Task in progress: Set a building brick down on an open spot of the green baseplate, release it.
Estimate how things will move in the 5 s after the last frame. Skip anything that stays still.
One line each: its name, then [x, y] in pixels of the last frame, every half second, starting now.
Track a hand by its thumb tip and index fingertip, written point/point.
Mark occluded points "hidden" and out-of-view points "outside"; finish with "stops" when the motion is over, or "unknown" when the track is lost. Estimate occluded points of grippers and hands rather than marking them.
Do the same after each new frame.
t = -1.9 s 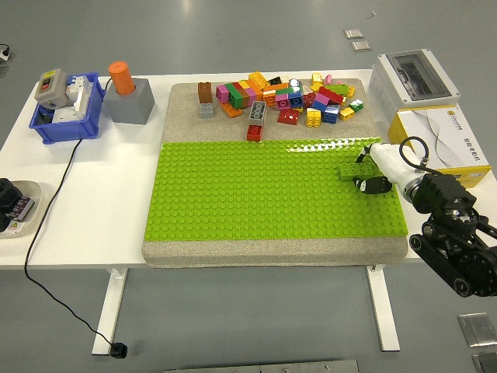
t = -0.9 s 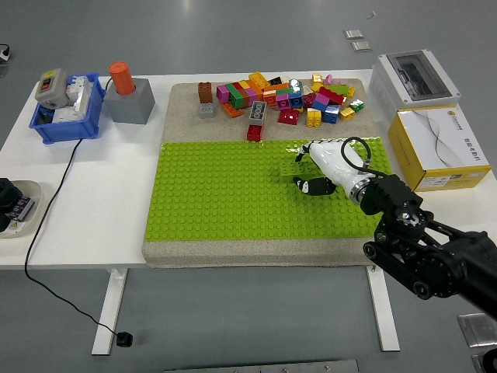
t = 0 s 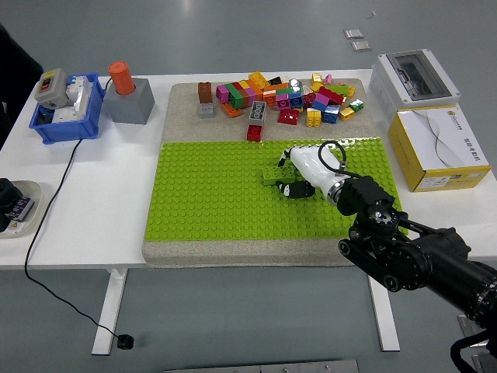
red building brick: [255, 132] [255, 132] [255, 132] [255, 132] hidden hidden hidden hidden hidden hidden [217, 13]
white and black robot hand: [277, 183]/[280, 166] [286, 181]/[288, 164] [286, 180]/[288, 163] [277, 185]/[279, 168] [279, 187]/[281, 170] [280, 188]/[281, 171] [280, 189]/[281, 172] [282, 186]/[281, 166] [276, 187]/[274, 165] [277, 191]/[277, 170] [279, 194]/[281, 174]
human hand on the right: outside outside outside [248, 116]/[266, 120] outside outside outside outside outside outside [243, 54]/[241, 69]

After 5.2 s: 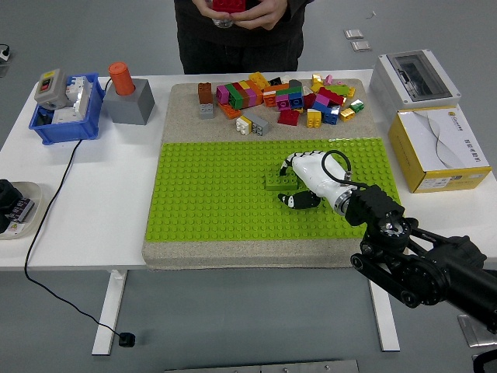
red building brick: [229, 4] [377, 143] [365, 181] [365, 182] [365, 182] hidden [365, 182] stops
clear plastic bottle: [222, 6] [203, 3] hidden hidden hidden hidden hidden hidden hidden hidden hidden
white and black robot hand: [279, 195]/[281, 175] [278, 197]/[280, 176] [277, 195]/[281, 178] [277, 198]/[281, 181] [278, 186]/[282, 170] [308, 165]/[312, 147] [383, 158]/[382, 137] [386, 162]/[384, 141] [384, 166]/[385, 144] [383, 171]/[385, 150] [369, 181]/[370, 157]
human hand on the left: [213, 4]/[228, 16] [203, 1]/[199, 6] outside outside outside outside outside outside outside outside outside
human hand on the right: [245, 2]/[231, 16] [365, 132]/[384, 145] [336, 84]/[353, 87] [89, 13]/[94, 22] outside outside outside outside outside outside outside

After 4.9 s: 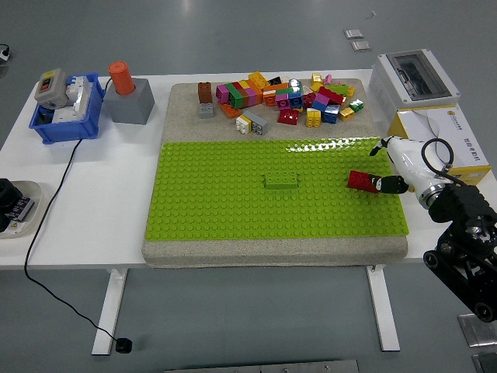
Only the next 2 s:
white and black robot hand: [372, 179]/[371, 155] [360, 189]/[366, 165] [360, 191]/[367, 169] stops

